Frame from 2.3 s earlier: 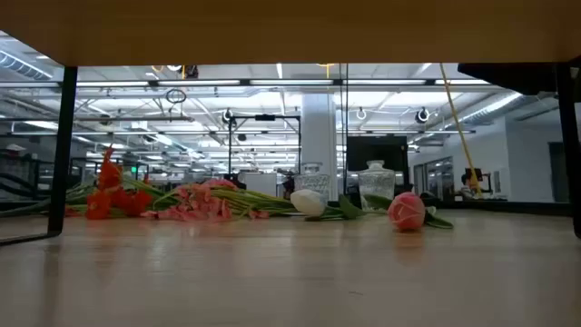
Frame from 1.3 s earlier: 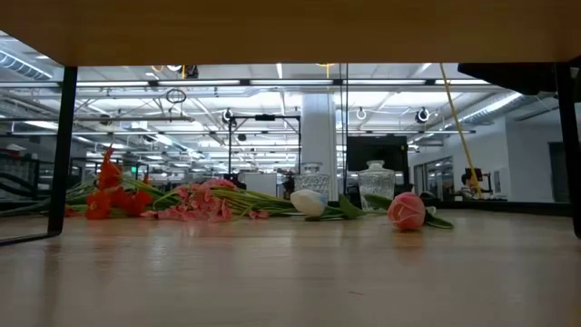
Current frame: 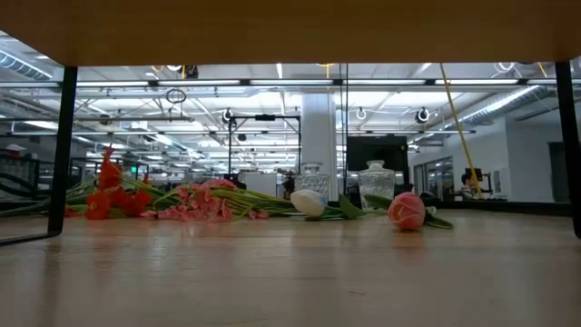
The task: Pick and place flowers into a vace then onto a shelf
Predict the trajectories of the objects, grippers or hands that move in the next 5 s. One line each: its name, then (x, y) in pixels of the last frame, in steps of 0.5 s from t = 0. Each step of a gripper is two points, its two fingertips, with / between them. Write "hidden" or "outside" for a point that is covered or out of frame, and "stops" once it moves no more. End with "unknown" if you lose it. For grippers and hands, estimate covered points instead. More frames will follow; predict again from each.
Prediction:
pink tulip: (417, 212) (417, 212) (417, 212) (417, 212) (417, 212) (417, 212) (417, 212) (417, 212) (412, 212) (398, 206) (386, 180)
right gripper: outside outside outside outside (433, 68)/(436, 79) (418, 102)/(428, 128) (438, 175)/(454, 174) (429, 196)/(446, 200) (426, 211)/(439, 216) (427, 211)/(431, 213) (412, 188)/(415, 189)

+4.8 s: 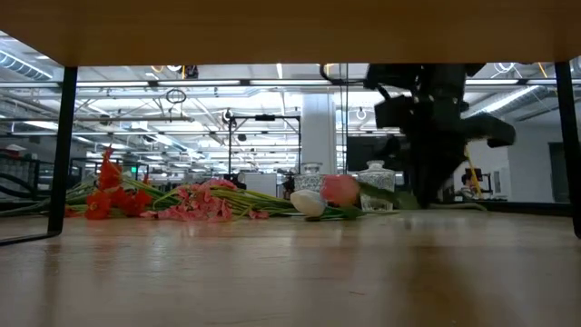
pink tulip: (389, 197) (381, 153) (360, 99) (352, 86) (350, 83) (344, 98) (346, 113) (354, 127) (366, 132) (356, 127) (356, 127)
pink blossom sprig: (238, 203) (238, 203) (238, 203) (238, 203) (238, 203) (238, 203) (238, 203) (240, 204) (250, 204) stops
clear cut-glass vase: (377, 187) (377, 187) (377, 187) (377, 187) (377, 187) (377, 187) (377, 187) (382, 186) (396, 185) stops
right gripper: (421, 206)/(425, 208) (398, 160)/(400, 162) (353, 92)/(355, 95) (341, 69)/(342, 73) (342, 67)/(343, 71) (335, 88)/(336, 92) (338, 105)/(339, 109) (349, 119)/(351, 123) (350, 117)/(356, 127) (352, 94)/(360, 104) (355, 92)/(360, 99)

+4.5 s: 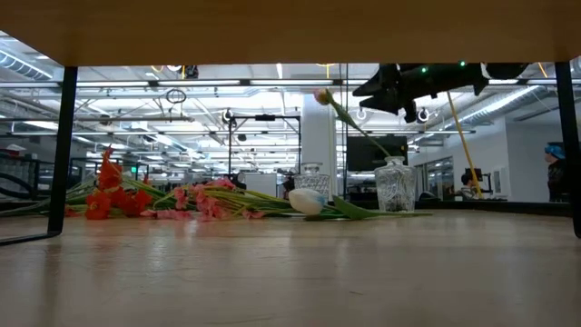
white tulip: (345, 208) (345, 208) (345, 208) (345, 208) (345, 208) (345, 208) (347, 209) (350, 210) (336, 164) (317, 102) (318, 91)
right gripper: (352, 94)/(360, 104) (355, 92)/(360, 99) (359, 90)/(360, 94) (361, 129)/(368, 133) (364, 169)/(376, 171) (368, 201)/(384, 204) (374, 215)/(386, 218) (378, 217)/(381, 219) (350, 171)/(353, 173) (319, 107)/(322, 111) (317, 91)/(320, 95)

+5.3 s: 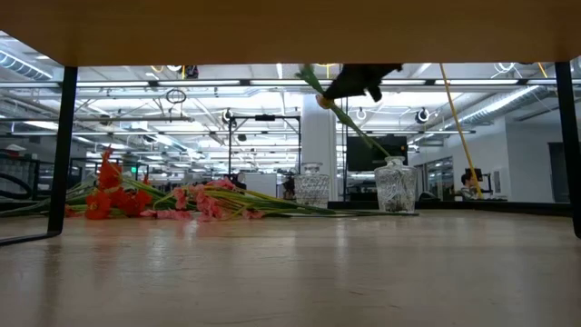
pink tulip: (356, 127) (356, 127) (356, 125) (357, 124) (358, 124) (368, 125) (361, 122) (355, 119) stops
white tulip: (325, 94) (358, 93) (361, 98) (364, 105) (376, 125) (386, 135) (398, 132) (408, 130) (408, 128) (409, 126) (414, 122)
clear cut-glass vase: (396, 185) (396, 185) (400, 185) (403, 185) (403, 185) (411, 186) stops
right gripper: (322, 94)/(325, 98) (354, 91)/(355, 94) (357, 97)/(358, 100) (360, 105)/(362, 109) (372, 124)/(374, 128) (389, 139)/(391, 143) (387, 137)/(392, 145) (384, 133)/(392, 144) (381, 116)/(390, 128) (383, 108)/(392, 121) (398, 124)/(407, 137)

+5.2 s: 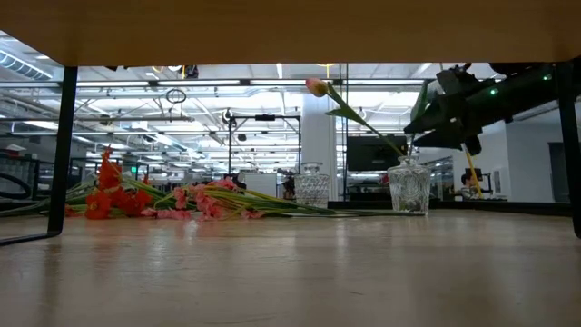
white tulip: (416, 121) (389, 112) stops
pink blossom sprig: (250, 204) (250, 204) (250, 204) (250, 204) (250, 204) (250, 204) (250, 204) (250, 204) (249, 204) (247, 200) (239, 165)
right gripper: (404, 130)/(413, 144) (399, 74)/(399, 97) outside outside outside (296, 132)/(296, 139) (287, 161)/(289, 167) (286, 191)/(293, 200) (290, 202)/(294, 210) (288, 210)/(291, 212) (271, 172)/(274, 174)

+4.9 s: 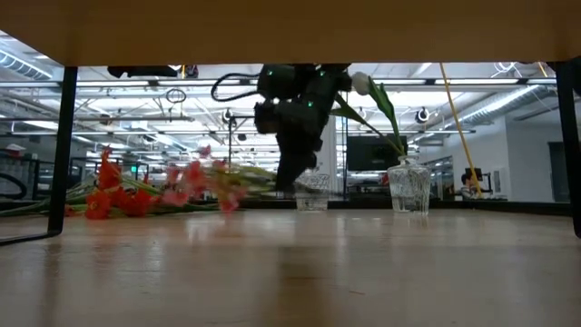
pink blossom sprig: (240, 183) (246, 104) (282, 62) (314, 34) (343, 22) (376, 25) (402, 48) (404, 60) (402, 59) (399, 66) (399, 69)
right gripper: (276, 188)/(280, 190) (254, 124)/(257, 126) outside outside outside outside outside outside outside (396, 50)/(397, 55) (397, 51)/(398, 56)

